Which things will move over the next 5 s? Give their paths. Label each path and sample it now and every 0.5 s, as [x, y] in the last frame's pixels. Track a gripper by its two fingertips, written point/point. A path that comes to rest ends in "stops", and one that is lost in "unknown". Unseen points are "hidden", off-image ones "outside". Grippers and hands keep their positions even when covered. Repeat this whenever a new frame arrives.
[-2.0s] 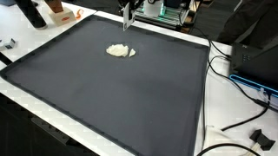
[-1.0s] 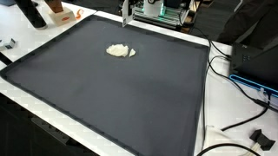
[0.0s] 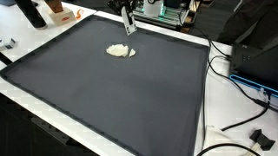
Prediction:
white dough scraper with markers: [129, 21] [128, 29] [125, 33] [123, 36] [120, 39] [119, 40] [119, 38] [120, 32] [121, 27] [122, 22] [125, 19]
gripper: [130, 25]/[131, 25] [130, 33]/[131, 33] [126, 37]/[127, 37] [123, 40]/[124, 40] [122, 42]/[122, 41] [120, 43]/[120, 42] [121, 42]/[121, 42] [121, 36]/[122, 36] [122, 30]/[122, 30] [123, 25]/[123, 25] [126, 22]/[126, 22]

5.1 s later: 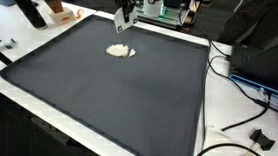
white dough scraper with markers: [126, 19] [124, 18] [118, 20] [112, 21] [113, 24] [115, 27] [117, 30] [118, 31] [117, 32] [115, 32] [114, 31]
gripper: [126, 22]/[126, 22] [124, 22]/[125, 22] [113, 22]/[113, 23] [110, 23]/[110, 23] [112, 25]/[112, 25] [114, 28]/[114, 28] [116, 31]/[116, 31] [117, 33]/[117, 33] [115, 33]/[115, 34] [115, 34]/[115, 34] [113, 32]/[114, 33]

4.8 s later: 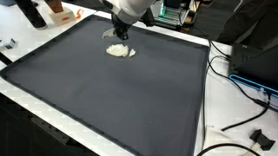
white dough scraper with markers: [114, 32] [113, 29] [114, 24] [116, 20] [116, 16] [116, 13] [118, 22] [117, 33] [115, 39] [113, 43] [110, 44]
gripper: [114, 33]/[114, 33] [113, 30]/[114, 31] [114, 25]/[115, 26] [115, 21]/[116, 21] [116, 19]/[117, 19] [116, 14]/[116, 15] [119, 22]/[119, 22] [117, 34]/[117, 34] [115, 39]/[115, 39] [113, 43]/[114, 43] [111, 44]/[112, 44]

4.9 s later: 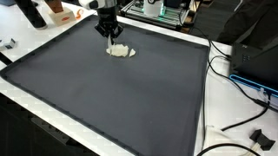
white dough scraper with markers: [111, 44] [109, 45] [109, 46] [110, 46] [110, 46] [109, 50] [107, 55] [107, 55] [108, 49] [109, 45] [109, 45]
large white dough lump: [118, 50] [118, 50] [119, 50] [119, 50] [119, 50] [119, 53] [118, 56] [118, 56] [119, 54] [120, 51] [120, 51]
small white dough piece: [109, 49] [109, 49] [109, 49] [109, 49] [109, 49] [108, 53] [106, 56] [106, 57] [107, 52] [108, 49] hidden
gripper: [112, 44]/[112, 44] [111, 45]/[112, 45] [111, 45]/[112, 45] [111, 44]/[112, 45] [111, 45]/[112, 45] [110, 50]/[111, 50] [108, 55]/[109, 55] [108, 54]/[109, 54] [109, 49]/[110, 49] [111, 43]/[112, 43] [111, 44]/[111, 44]

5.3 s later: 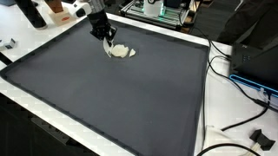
white dough scraper with markers: [108, 47] [107, 52] [107, 52] [107, 51] [107, 48] [108, 45] [108, 44] [109, 43] [110, 42] [111, 38] [113, 31]
gripper: [109, 46]/[110, 46] [108, 52]/[108, 52] [107, 53]/[108, 53] [108, 51]/[109, 51] [109, 47]/[109, 47] [109, 44]/[109, 44] [109, 43]/[109, 43] [108, 43]/[109, 43] [111, 42]/[111, 42] [111, 38]/[112, 38] [113, 33]/[113, 33]

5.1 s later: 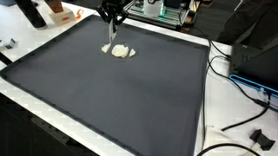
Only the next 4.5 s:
white dough scraper with markers: [113, 30] [116, 27] [119, 24] [122, 21] [126, 26] [127, 31] [126, 34] [124, 35] [121, 34] [119, 34]
gripper: [113, 32]/[114, 32] [118, 25]/[119, 25] [121, 22]/[121, 22] [122, 23]/[123, 24] [128, 29]/[128, 29] [129, 34]/[129, 34] [128, 36]/[128, 36] [126, 37]/[127, 37] [124, 38]/[125, 37] [121, 37]/[121, 37]

